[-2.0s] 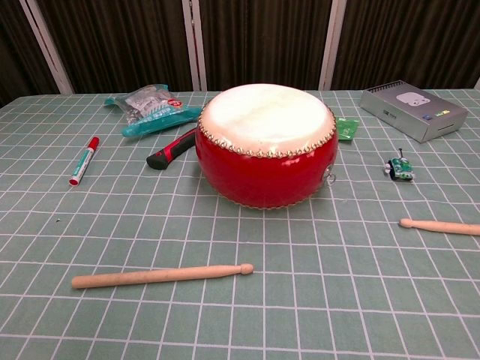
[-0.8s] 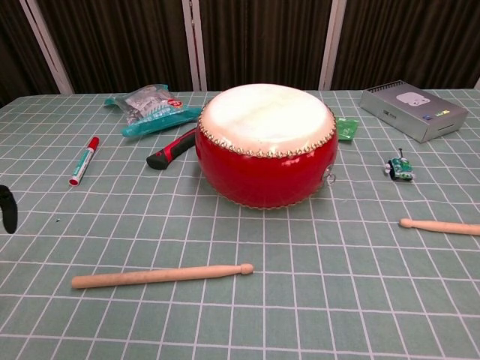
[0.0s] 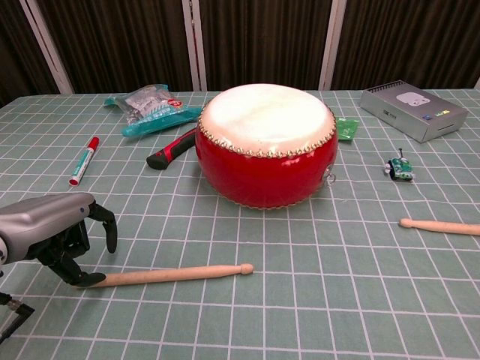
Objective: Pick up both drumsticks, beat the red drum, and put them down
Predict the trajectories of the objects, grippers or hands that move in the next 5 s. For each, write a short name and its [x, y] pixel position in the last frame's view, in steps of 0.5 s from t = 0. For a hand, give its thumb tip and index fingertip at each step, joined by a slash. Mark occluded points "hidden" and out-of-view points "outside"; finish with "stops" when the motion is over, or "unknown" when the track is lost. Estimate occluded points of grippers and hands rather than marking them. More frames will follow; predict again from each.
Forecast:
wooden drumstick: [163, 275] [163, 275] [161, 282] [162, 273] [161, 274] [149, 258] [93, 185] [34, 128] [23, 117] stops
left robot hand: [105, 277]/[112, 252] [119, 272]/[124, 261] [125, 282]/[132, 257] [120, 289]/[127, 265] [121, 286]/[121, 272] [107, 265]/[107, 253] [65, 207]/[65, 194] outside outside outside outside

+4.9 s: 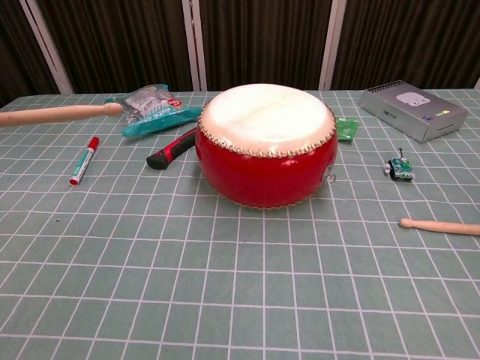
wooden drumstick: [23, 117] [23, 119] [23, 117] [23, 116] [23, 116] [20, 110] [17, 96] [20, 67] [63, 51] [87, 55] [76, 18]
wooden drumstick: [474, 229] [474, 229] [474, 229] [472, 228] [459, 221] [448, 191] [455, 152] [443, 89] [429, 67] [419, 80] [404, 83]
left robot hand: outside outside outside outside outside outside outside outside [40, 68]/[35, 54] [53, 71]/[48, 58] [43, 41]/[37, 26]
right robot hand: outside outside outside outside outside outside outside outside outside [475, 101]/[478, 86] [462, 101]/[465, 86]

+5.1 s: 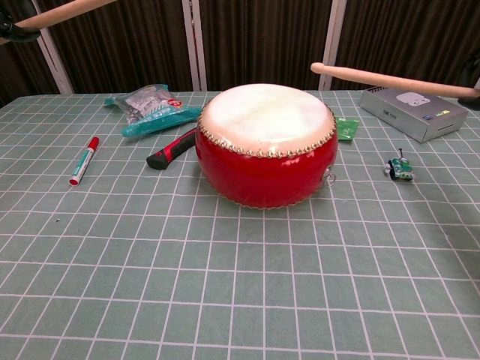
wooden drumstick: [73, 9] [70, 8] [60, 1] hidden [19, 1] [49, 2] [99, 12] [164, 29] [200, 39] [206, 58] [194, 88]
wooden drumstick: [401, 83] [377, 81] [353, 33] [335, 56] [340, 95] [398, 31] [442, 19] [460, 11] [472, 3] stops
left robot hand: [40, 33]/[33, 18] [36, 31]/[29, 17] [28, 15]/[21, 4] [22, 7]/[15, 0] [22, 10]/[16, 0] [31, 19]/[24, 5] [65, 31]/[58, 17] [126, 45]/[121, 30] [162, 53]/[158, 38] [168, 68]/[167, 53] [158, 93]/[160, 78]
right robot hand: [458, 101]/[462, 86] [432, 98]/[438, 83] [409, 61]/[416, 45] [387, 80]/[393, 64] [394, 96]/[394, 81] [432, 60]/[438, 40] outside outside outside outside outside

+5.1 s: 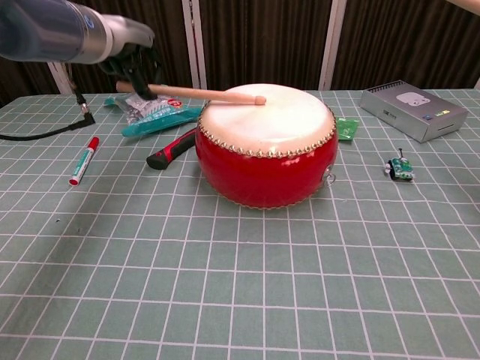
wooden drumstick: [191, 94] [51, 12] [13, 14] [10, 12] [32, 8] [98, 3] [174, 29] [174, 93] [159, 81] [87, 93] [59, 168]
wooden drumstick: [472, 4] [475, 2] [427, 48] [355, 134] [373, 125] [434, 31] [464, 6] [472, 4] [470, 10] [463, 64] [473, 167]
left robot hand: [156, 97]/[159, 83] [81, 6]/[73, 0] [45, 7]/[37, 0] [41, 4]/[34, 0] [47, 8]/[40, 3] [75, 25]/[68, 11] [139, 47]/[134, 31] [139, 100]/[141, 85] [123, 91]/[123, 75] [51, 108]/[50, 92] [23, 180]/[23, 165]
right robot hand: outside outside outside [404, 127]/[402, 113] [394, 139]/[389, 128] outside outside outside outside outside outside

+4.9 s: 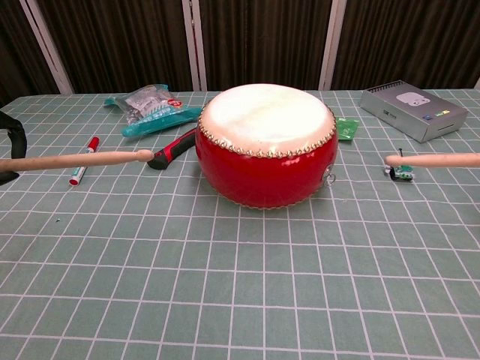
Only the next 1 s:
wooden drumstick: [55, 162] [71, 192] [101, 227]
wooden drumstick: [473, 160] [476, 196] [476, 252]
left robot hand: [19, 175]/[18, 160] [41, 200]/[41, 187] [43, 245]/[59, 212]

